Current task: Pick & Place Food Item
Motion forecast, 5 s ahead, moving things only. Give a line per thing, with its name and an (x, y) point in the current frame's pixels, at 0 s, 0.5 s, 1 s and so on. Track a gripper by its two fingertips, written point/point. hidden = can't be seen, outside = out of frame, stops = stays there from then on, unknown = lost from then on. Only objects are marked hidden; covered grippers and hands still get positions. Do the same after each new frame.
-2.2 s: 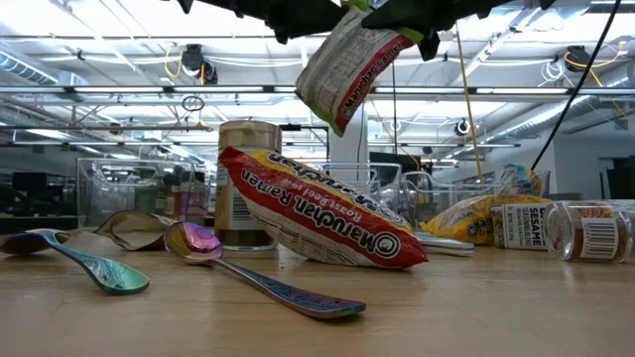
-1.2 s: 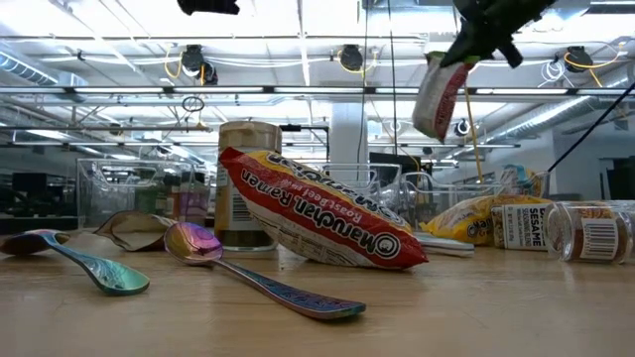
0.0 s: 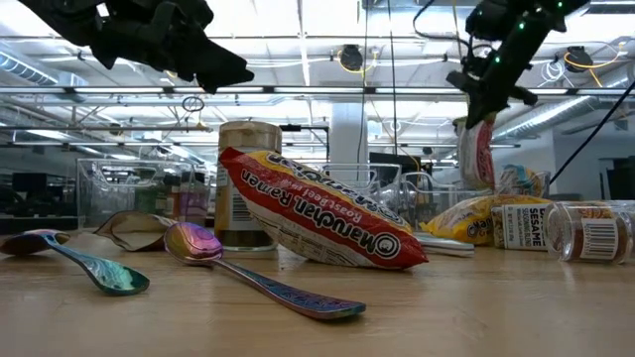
green and red ramen packet: (476, 153) (484, 183) (490, 196) stops
robot's right gripper: (469, 122)/(469, 122) (477, 150)/(477, 150) (481, 162)/(481, 162) (483, 163)/(483, 163) (481, 163)/(486, 164) (479, 158)/(485, 159) (486, 160)/(491, 159) (495, 160)/(499, 158) (491, 156)/(496, 154) (451, 123)/(456, 123) (413, 94)/(416, 98)

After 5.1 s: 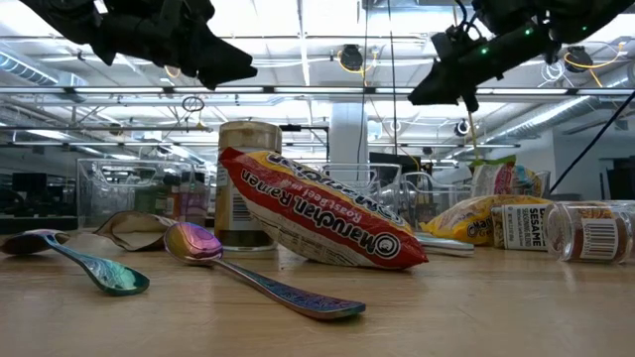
orange ramen packet: hidden hidden hidden hidden hidden hidden hidden hidden (591, 222) (556, 174) (513, 148)
yellow ramen packet: (490, 220) (490, 220) (490, 220) (490, 220) (490, 220) (490, 220) (490, 220) (495, 218) (495, 218) (454, 210) (441, 211)
robot's left gripper: (258, 73)/(253, 61) (258, 52)/(247, 34) (273, 53)/(263, 35) (300, 51)/(294, 34) (297, 56)/(293, 40) (297, 57)/(294, 42) (297, 59)/(295, 44) (297, 60)/(295, 44) (297, 59)/(295, 43) (297, 55)/(295, 38) (299, 45)/(294, 28)
robot's right gripper: (409, 94)/(412, 97) (393, 55)/(392, 63) (422, 72)/(412, 90) (501, 114)/(481, 121) (598, 176)/(563, 174) (631, 187)/(593, 178) (632, 202)/(593, 189) (626, 210)/(607, 203) (599, 199)/(598, 199) (534, 139)/(534, 139) (465, 70)/(465, 70)

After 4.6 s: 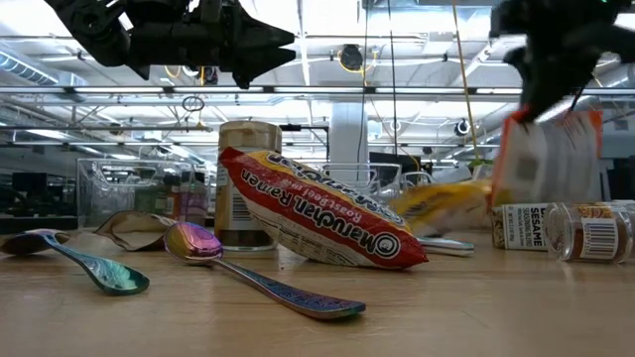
orange ramen packet: (548, 162) (504, 144) (461, 127) (430, 120) (420, 130) (407, 119) (398, 103) (393, 98) (395, 99) (404, 98) (404, 90)
yellow ramen packet: (444, 208) (441, 212) (437, 216) stops
robot's left gripper: (297, 55)/(295, 38) (299, 43)/(294, 25) (297, 34)/(285, 14) (289, 28)/(270, 6) (302, 38)/(295, 20) (316, 41)/(313, 32) (367, 67)/(365, 58) (378, 68)/(380, 64) (376, 63)/(383, 64) (381, 62)/(384, 61) (382, 61)/(383, 61)
robot's right gripper: (520, 122)/(520, 122) (454, 66)/(454, 66) (433, 74)/(433, 74) (432, 93)/(432, 93) (417, 106)/(417, 106) (406, 88)/(406, 88) (395, 69)/(395, 69) (394, 66)/(394, 66) (394, 67)/(394, 67) (396, 63)/(396, 63) (394, 60)/(394, 60)

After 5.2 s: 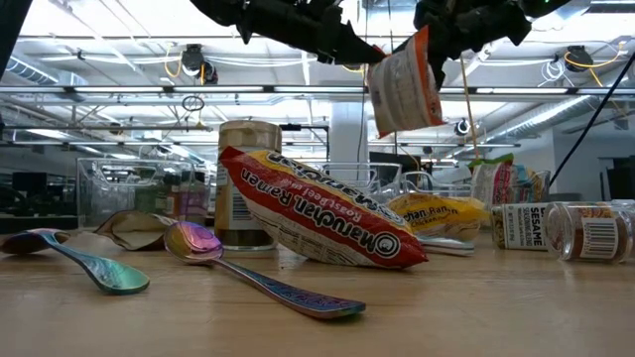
orange ramen packet: (405, 85) (384, 99) (374, 101) (369, 100) (367, 100) (367, 100) (366, 99) (382, 99) (409, 100) (431, 118) (449, 151)
robot's left gripper: (384, 60)/(384, 60) (382, 65)/(382, 65) (367, 63)/(367, 63) (362, 61)/(362, 61) (361, 60)/(361, 60) (362, 59)/(362, 59) (360, 59)/(365, 58) (341, 45)/(354, 40) (301, 53)/(307, 44) (293, 84)/(299, 72) (295, 92)/(297, 78)
robot's right gripper: (392, 52)/(392, 52) (384, 33)/(383, 37) (374, 21)/(374, 39) (368, 47)/(373, 55) (369, 68)/(375, 71) (370, 64)/(371, 64) (371, 64)/(371, 64) (377, 65)/(377, 65) (406, 65)/(406, 65) (439, 86)/(439, 86) (453, 124)/(453, 124)

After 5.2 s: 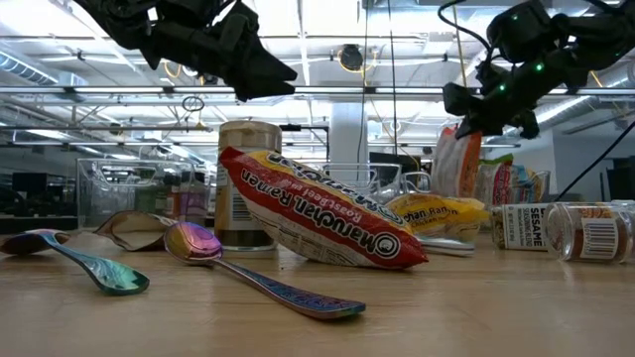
orange ramen packet: (456, 165) (463, 174) (469, 184) (475, 193) stops
robot's right gripper: (458, 131)/(458, 131) (467, 147)/(467, 147) (473, 154)/(473, 154) (475, 160)/(475, 160) (473, 159)/(476, 160) (469, 155)/(475, 156) (467, 137)/(473, 138) (426, 91)/(428, 94) (428, 74)/(426, 79) (433, 58)/(430, 65) (444, 86)/(439, 94)

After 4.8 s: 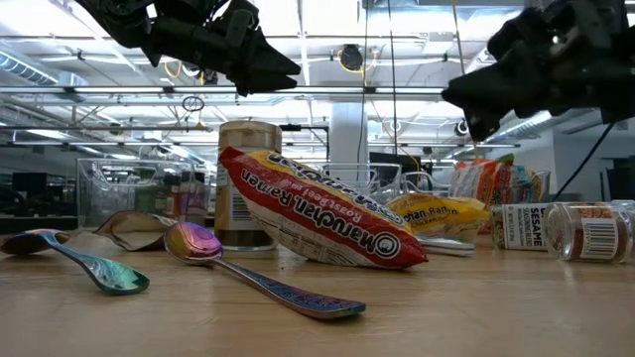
robot's left gripper: (298, 85)/(301, 71) (298, 85)/(301, 71) (298, 85)/(301, 71) (298, 85)/(301, 71) (301, 70)/(305, 53) (300, 76)/(304, 64) (285, 107)/(275, 87) (279, 105)/(266, 91) (286, 62)/(279, 32) (287, 62)/(281, 26) (284, 66)/(272, 12)
robot's right gripper: (443, 81)/(438, 89) (442, 87)/(437, 95) (436, 104)/(433, 110) (415, 80)/(414, 86) (408, 92)/(408, 107) (395, 93)/(396, 106) (396, 93)/(394, 105) (396, 99)/(395, 110) (405, 126)/(404, 139) (418, 109)/(409, 125) (419, 104)/(409, 121)

